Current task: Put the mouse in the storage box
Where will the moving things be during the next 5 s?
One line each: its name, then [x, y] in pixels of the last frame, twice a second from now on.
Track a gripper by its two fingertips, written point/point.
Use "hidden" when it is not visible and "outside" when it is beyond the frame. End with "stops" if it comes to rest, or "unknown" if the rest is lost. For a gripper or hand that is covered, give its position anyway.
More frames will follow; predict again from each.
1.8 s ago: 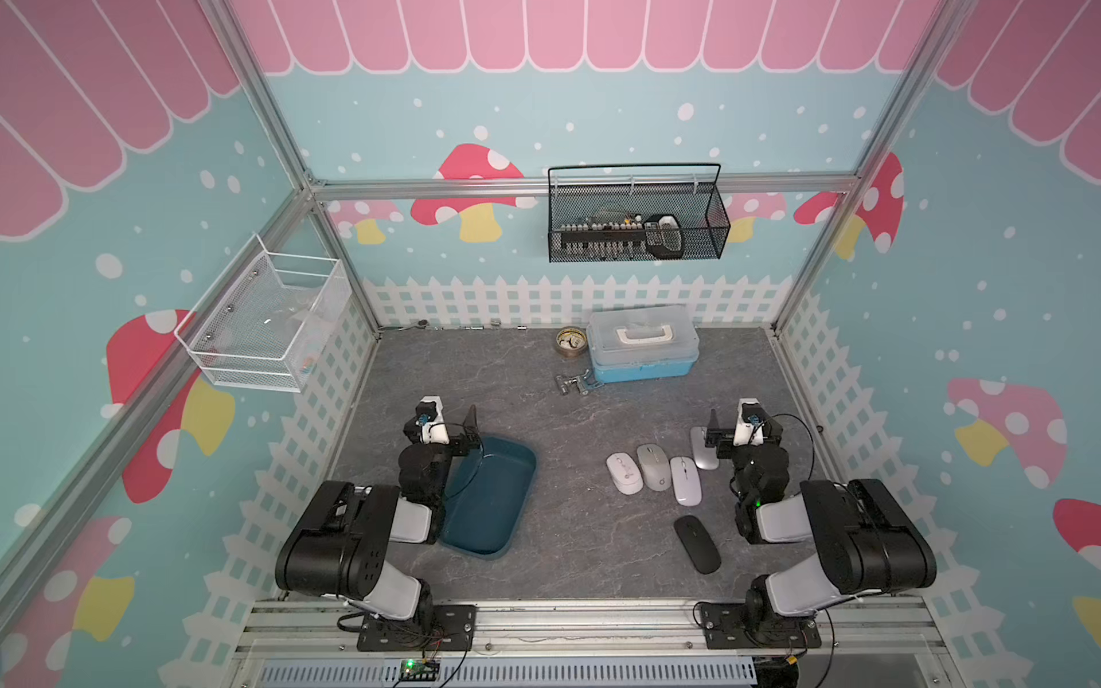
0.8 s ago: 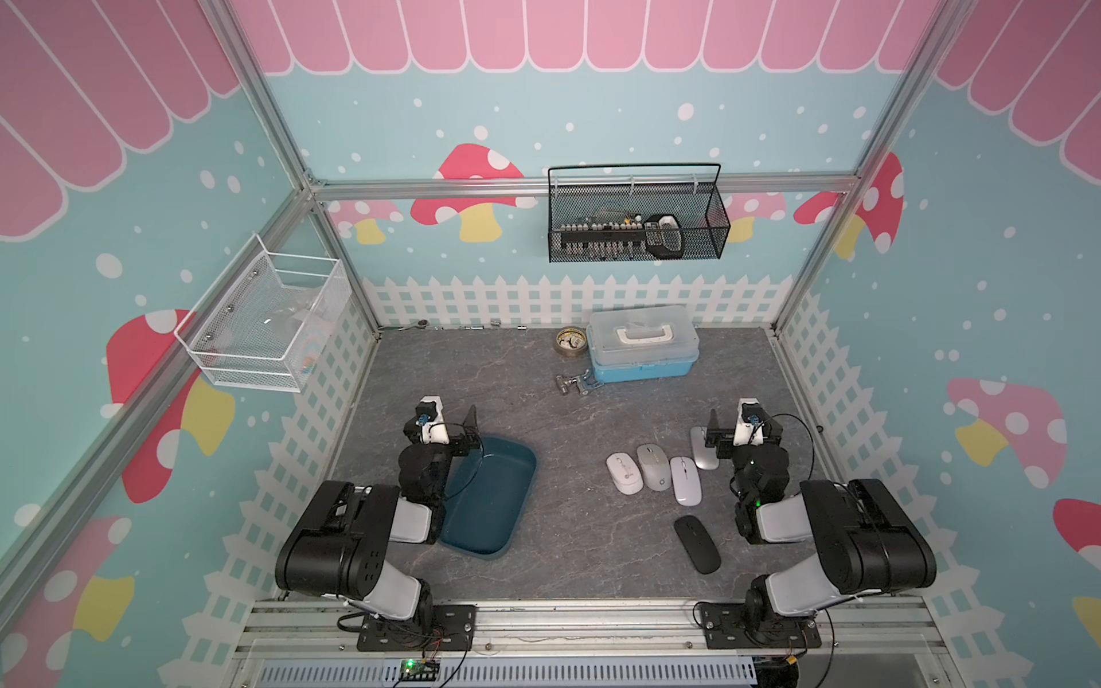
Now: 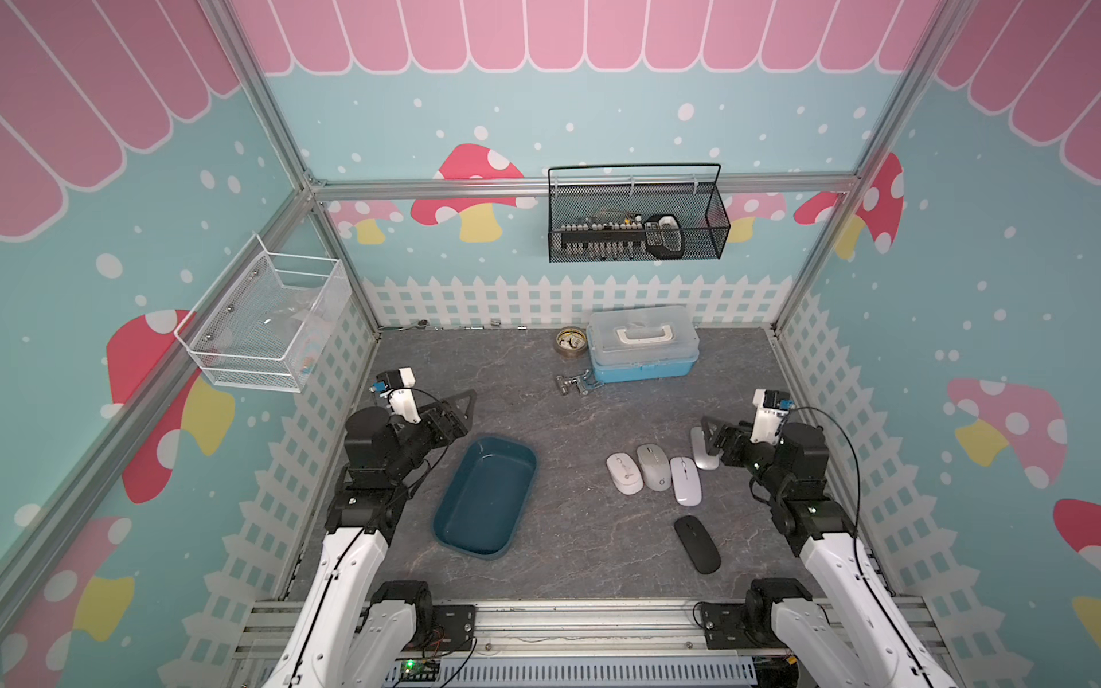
black mouse: [697, 544] [697, 544] [690, 546] [679, 550] [668, 555] [664, 557] [664, 557] [664, 558] [663, 551] [640, 478] [628, 478]
robot's left gripper: [443, 403]/[474, 393] [432, 425]/[467, 415] [444, 428]/[480, 422] [444, 428]/[479, 422] [448, 428]/[483, 423] [450, 429]/[486, 424] [452, 430]/[488, 425] [456, 431]/[491, 426] [469, 434]/[505, 433] [506, 449]/[535, 449] [549, 448]/[569, 452]
robot's right gripper: [704, 417]/[739, 422] [685, 488]/[717, 509] [678, 509]/[710, 531] [650, 527]/[687, 539] [629, 540]/[668, 540] [624, 549]/[666, 537] [641, 563]/[680, 544] [647, 562]/[676, 549] [649, 554]/[674, 544] [621, 474]/[644, 458] [607, 483]/[622, 455]

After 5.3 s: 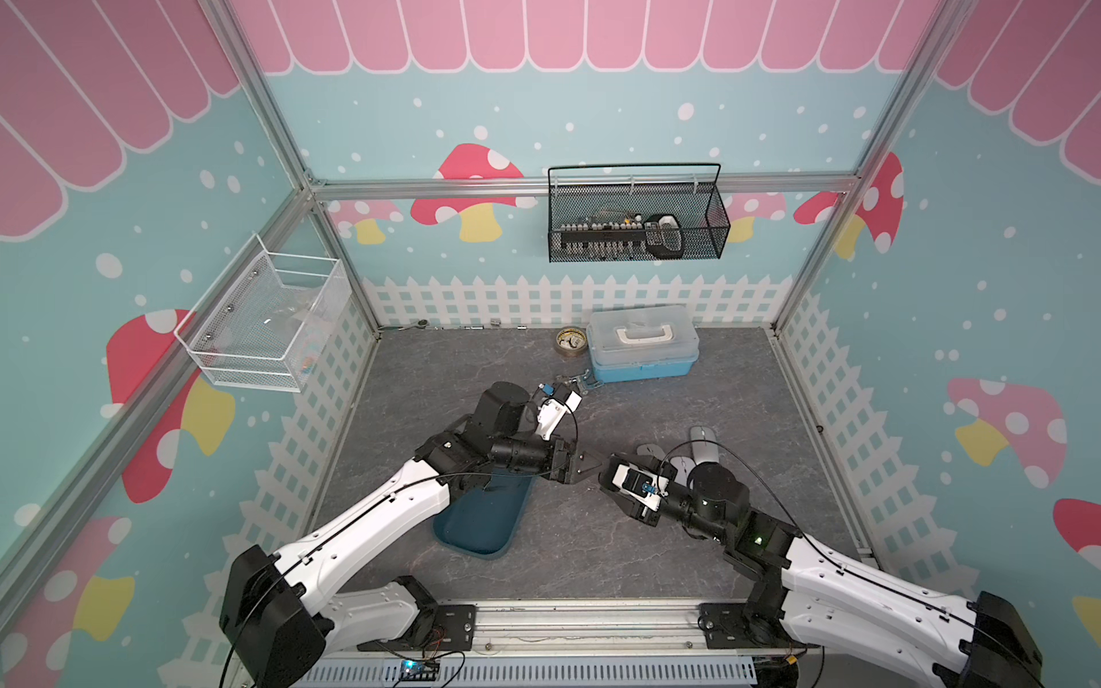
black mouse: [621, 482] [619, 482] [616, 480] [597, 470] [524, 441] [492, 449] [474, 456] [457, 449] [478, 445] [487, 451] [492, 456]
robot's left gripper: [583, 458]/[607, 465] [604, 471]/[623, 479] [612, 477]/[619, 479] [604, 467]/[611, 470] [527, 438]/[534, 437] [499, 454]/[507, 451] [485, 462]/[494, 459] [460, 453]/[468, 449] [486, 443]/[493, 439] [490, 454]/[500, 449] [476, 461]/[500, 450]
robot's right gripper: [602, 487]/[615, 457] [602, 489]/[614, 459] [602, 491]/[614, 462] [596, 500]/[616, 450] [620, 485]/[655, 447] [638, 496]/[674, 469] [634, 501]/[668, 474] stops

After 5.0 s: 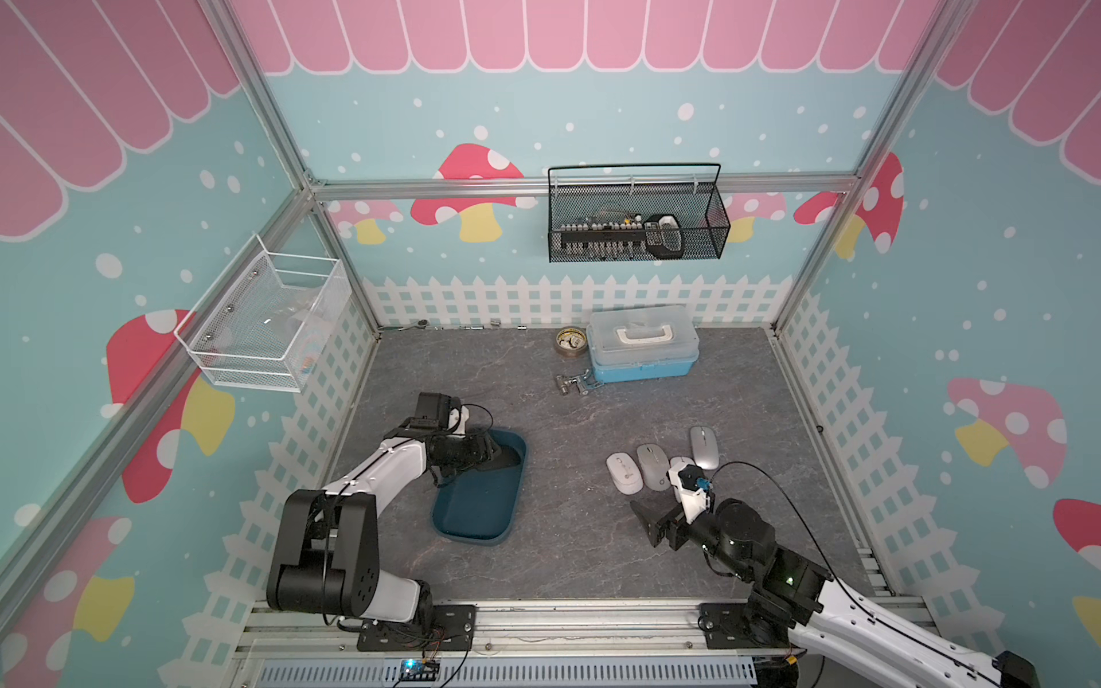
flat white mouse: [686, 480] [686, 480] [686, 480] [686, 480] [686, 480] [686, 480] [682, 481] [681, 477] [674, 462] [636, 475] [617, 490]
robot's left gripper: [476, 461]/[500, 450] [464, 456]/[491, 444] [463, 435]/[489, 426] [477, 441]/[504, 435] [478, 440]/[505, 435] [480, 441]/[508, 437] [481, 441]/[508, 437] [481, 441]/[509, 437] [507, 448]/[529, 445] [545, 470]/[560, 468] [590, 496]/[609, 501]
robot's right gripper: [632, 503]/[666, 476] [632, 503]/[667, 479] [648, 481]/[691, 472] [659, 476]/[701, 476] [665, 487]/[705, 490] [671, 498]/[709, 501] [666, 480]/[699, 483] [669, 476]/[694, 477] [663, 453]/[687, 450] [617, 485]/[632, 464] [602, 508]/[612, 478]

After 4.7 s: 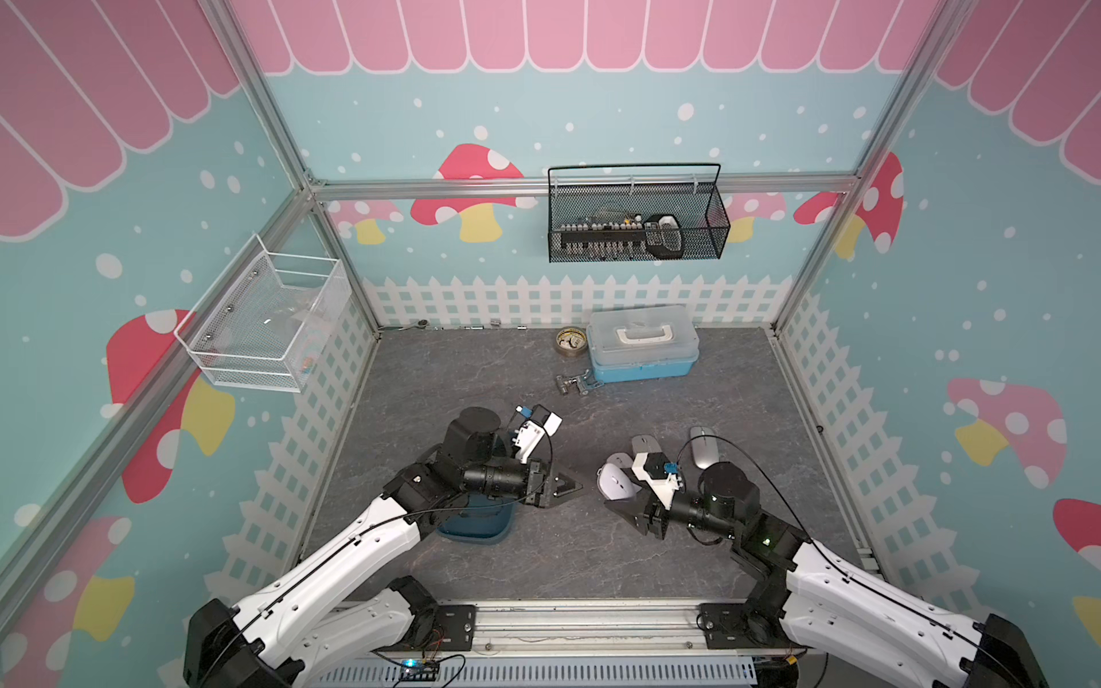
flat white mouse: [619, 487] [615, 493] [591, 487] [544, 467] [498, 446] [488, 452] [482, 461] [477, 470] [482, 473] [488, 475] [492, 476]
robot's left gripper: [574, 485]/[589, 489] [599, 496]/[617, 500] [608, 501]/[620, 503] [609, 498]/[618, 500] [511, 443]/[519, 440] [478, 459]/[488, 454] [490, 477]/[500, 472] [482, 474]/[492, 469] [487, 470]/[497, 465] [488, 477]/[511, 466] [476, 477]/[506, 465]

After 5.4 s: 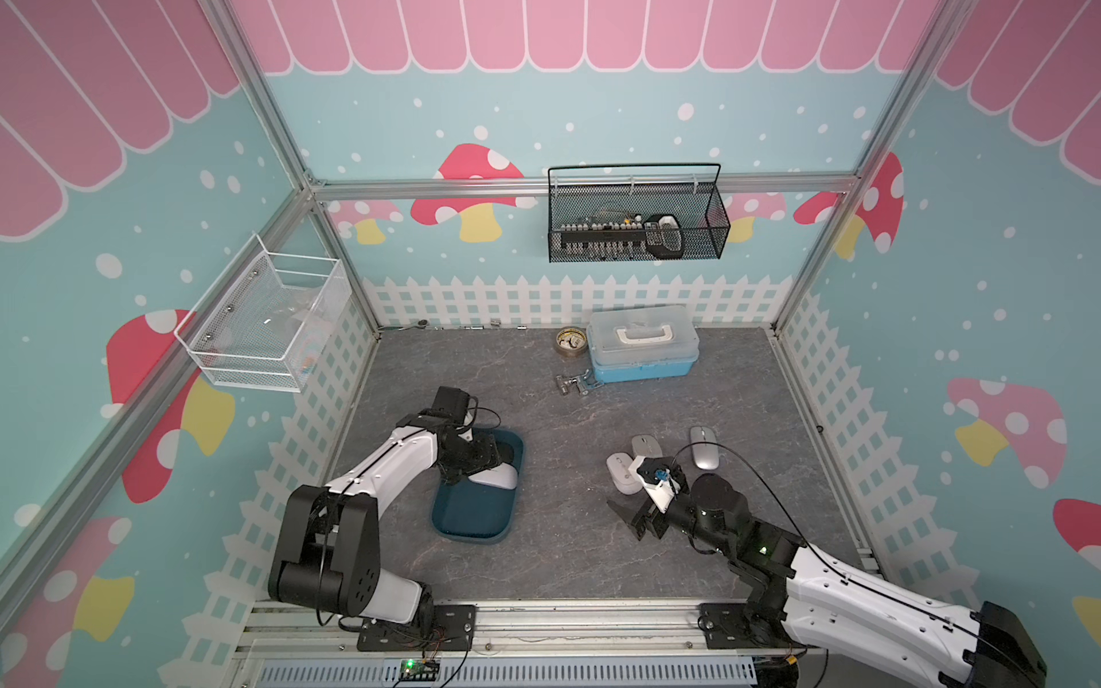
silver mouse: [704, 447] [704, 447] hidden [704, 447] [704, 447] [704, 447] [693, 429] [659, 439] [609, 488] [593, 507] [587, 504]
robot's left gripper: [470, 472]/[500, 461] [464, 470]/[495, 459] [474, 451]/[503, 440] [484, 454]/[511, 445] [489, 450]/[516, 443] [489, 450]/[516, 444] [487, 449]/[515, 442] [516, 444]/[534, 438] [560, 474]/[576, 472] [577, 497]/[595, 498] [582, 506]/[593, 507]
robot's right gripper: [609, 502]/[638, 463] [608, 489]/[641, 455] [644, 441]/[686, 430] [680, 443]/[722, 446] [687, 456]/[723, 460] [688, 448]/[717, 451] [691, 441]/[716, 444] [640, 438]/[661, 429] [591, 510]/[605, 484] [580, 517]/[593, 488] [576, 521]/[588, 491]

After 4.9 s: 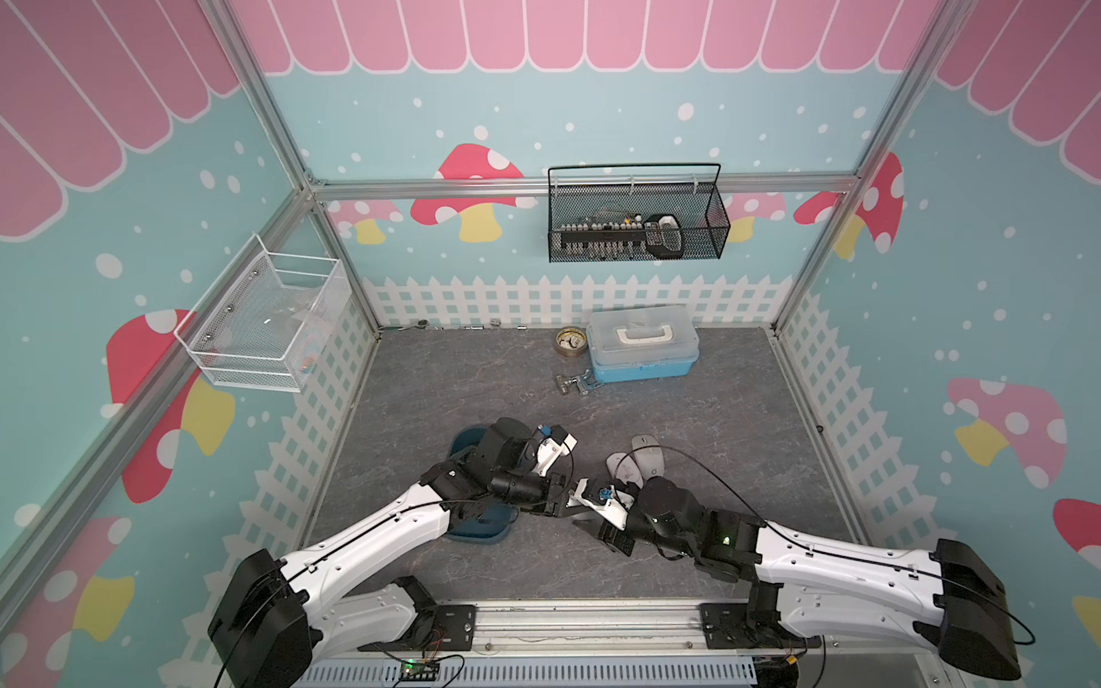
silver mouse: [588, 504] [583, 502] [531, 482] [478, 463] [484, 487] [488, 496] [489, 497] [489, 499] [488, 500] [485, 506] [482, 511]
robot's left gripper: [582, 506]/[595, 507] [583, 507]/[589, 507] [526, 467]/[533, 465] [485, 465]/[494, 462] [492, 487]/[501, 484] [495, 496]/[505, 493] [487, 499]/[516, 487] [469, 494]/[504, 480] [464, 491]/[501, 477] [475, 475]/[509, 461] [488, 454]/[518, 448]
robot's right gripper: [576, 521]/[588, 491] [575, 523]/[588, 491] [583, 530]/[605, 481] [585, 524]/[611, 478] [586, 524]/[612, 479] [586, 524]/[612, 479] [586, 526]/[611, 481] [588, 526]/[614, 483] [588, 525]/[616, 483] [594, 509]/[626, 472] [633, 448]/[675, 434]

